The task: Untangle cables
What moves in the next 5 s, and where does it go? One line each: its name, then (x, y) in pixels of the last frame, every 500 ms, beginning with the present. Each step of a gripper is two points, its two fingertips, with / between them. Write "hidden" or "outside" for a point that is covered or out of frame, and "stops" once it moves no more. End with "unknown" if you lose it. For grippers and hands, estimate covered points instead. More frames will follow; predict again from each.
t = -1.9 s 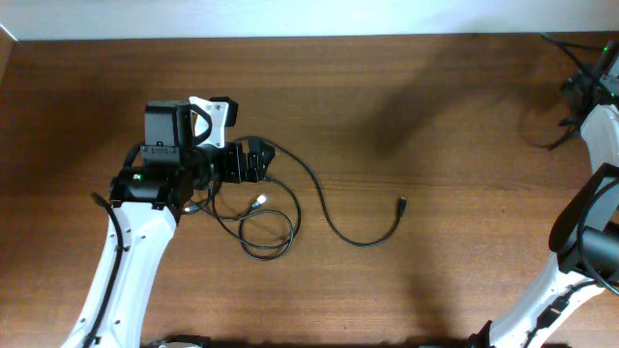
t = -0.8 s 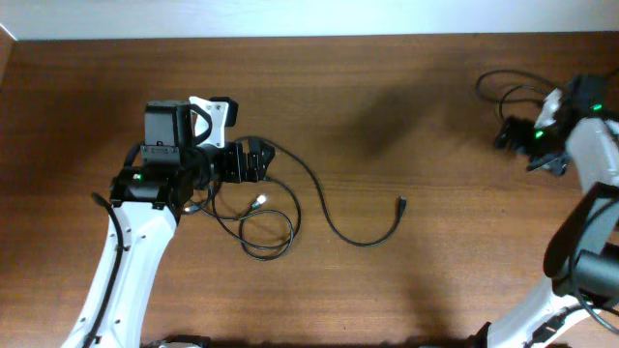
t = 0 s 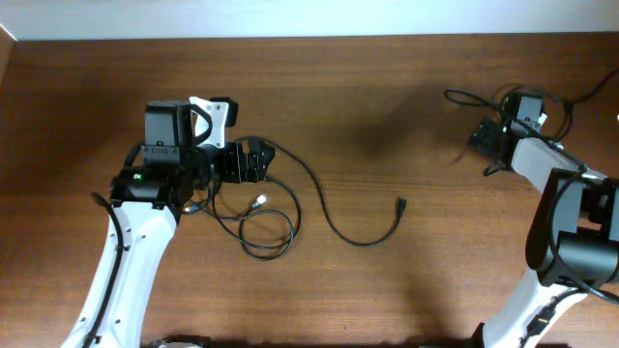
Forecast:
black cable with a round loop: (553, 104) (555, 101) (565, 98) stops
robot's right gripper: (481, 138)/(519, 159) (506, 119)/(541, 142) (528, 113)/(561, 138) (519, 100)/(557, 122) (426, 151)/(467, 161) (338, 235)/(366, 224) (324, 241)/(342, 221) (278, 251)/(301, 230) (276, 239)/(300, 218) (273, 241)/(290, 225) (282, 233)/(282, 233)

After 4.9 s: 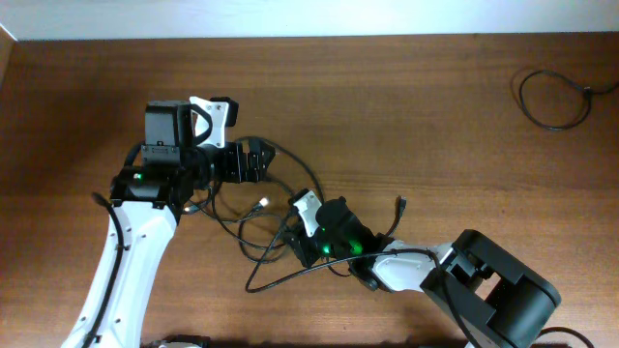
thin black cable with silver USB plug: (259, 221) (297, 215) (335, 208) (387, 205) (389, 206) (400, 186) (396, 180) (385, 179) (385, 174) (385, 170) (389, 170)
long black cable with dark plugs: (300, 191) (310, 192) (320, 193) (351, 195) (354, 194) (374, 193) (377, 197) (377, 207) stops
robot's left gripper: (233, 149)/(274, 152) (233, 149)/(274, 152) (233, 149)/(274, 152) (233, 149)/(274, 152) (245, 197)/(283, 180) (260, 211)/(298, 185) (281, 219)/(304, 176) (295, 210)/(308, 164) (312, 220)/(324, 190) (298, 214)/(307, 184) (313, 206)/(319, 193)
robot's right gripper: (279, 235)/(284, 231) (287, 224)/(287, 224) (365, 197)/(365, 197) (445, 203)/(445, 203) (433, 205)/(433, 205) (438, 159)/(438, 159) (424, 153)/(424, 153) (411, 154)/(411, 154) (406, 144)/(406, 144) (411, 140)/(411, 140) (412, 138)/(413, 138)

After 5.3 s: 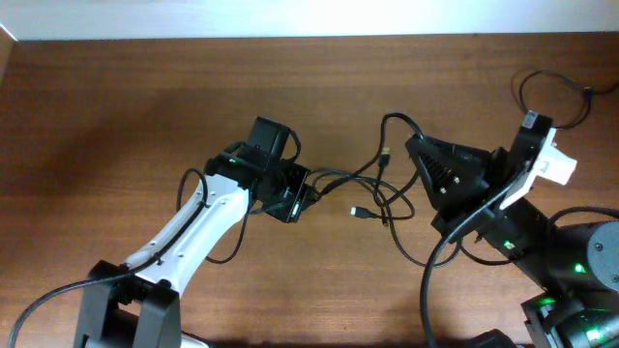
thin black cable with silver USB plug: (389, 170) (395, 183) (431, 185) (474, 184) (575, 140) (598, 144) (610, 152) (607, 161) stops
long black cable with dark plugs: (381, 209) (317, 192) (265, 191) (215, 193) (234, 191) (246, 194) (253, 195) (254, 195) (262, 198) (278, 204) (297, 224)
robot's left gripper: (316, 200)/(316, 200) (253, 177)/(253, 177) (139, 170)/(139, 170) (112, 184)/(112, 184) (176, 167)/(176, 167) (211, 163)/(211, 163) (214, 163)/(214, 163) (215, 163)/(215, 163) (236, 165)/(236, 165) (263, 168)/(263, 168) (291, 188)/(291, 188)
robot's right gripper: (412, 139)/(412, 139) (451, 161)/(451, 161) (566, 191)/(566, 191) (572, 192)/(572, 192) outside outside outside outside outside (411, 130)/(426, 126) (329, 192)/(345, 154)

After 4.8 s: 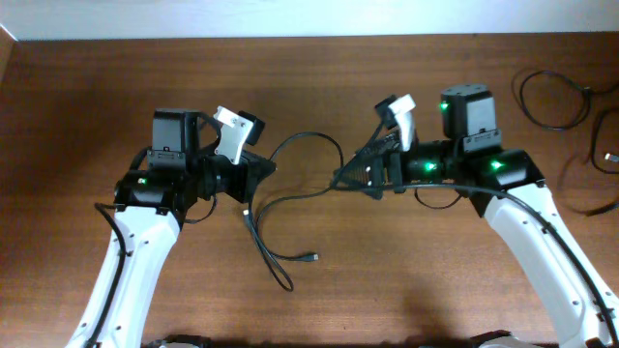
long black cable with dark plugs: (288, 208) (306, 230) (321, 218) (376, 209) (475, 225) (541, 233) (544, 238) stops
robot's left gripper: (274, 166)/(274, 166) (314, 198)/(314, 198) (318, 170)/(330, 203) (288, 157)/(322, 191) (286, 153)/(320, 187) (286, 152)/(320, 186) (286, 151)/(321, 185) (280, 153)/(316, 185) (238, 149)/(286, 162) (229, 151)/(278, 159) (229, 151)/(278, 159)
robot's right gripper: (336, 174)/(355, 154) (334, 196)/(345, 155) (343, 185)/(343, 185) (464, 136)/(465, 136) (604, 210)/(604, 210) outside outside (539, 149)/(573, 167) (381, 189)/(416, 170) (372, 193)/(411, 174) (372, 193)/(411, 174)

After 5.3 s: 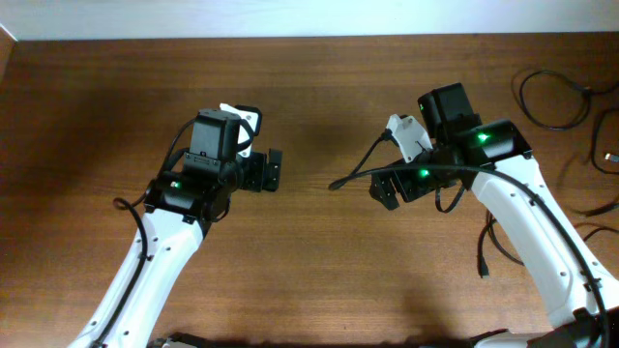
robot's left gripper: (229, 151)/(278, 159) (224, 194)/(270, 202) (219, 206)/(266, 215) (214, 201)/(262, 212) (214, 200)/(262, 213) (211, 205)/(260, 219) (212, 210)/(260, 222) stops

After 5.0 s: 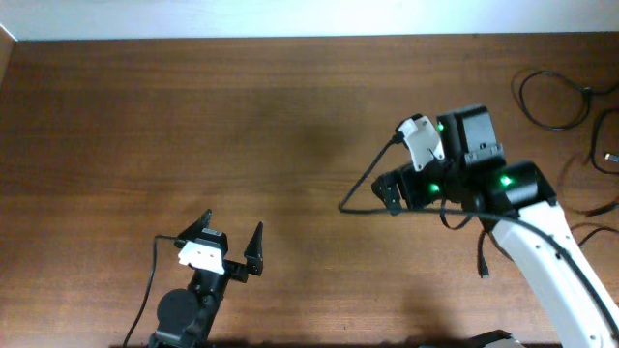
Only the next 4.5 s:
robot's left gripper: (212, 210)/(260, 222) (212, 210)/(260, 222) (212, 210)/(260, 222) (212, 210)/(260, 222) (212, 210)/(260, 222) (212, 210)/(260, 222) (188, 210)/(238, 214) stops
robot's right gripper: (374, 188)/(415, 166) (399, 198)/(441, 181) (401, 233)/(442, 213) (414, 223)/(460, 206) (422, 218)/(469, 205) stops

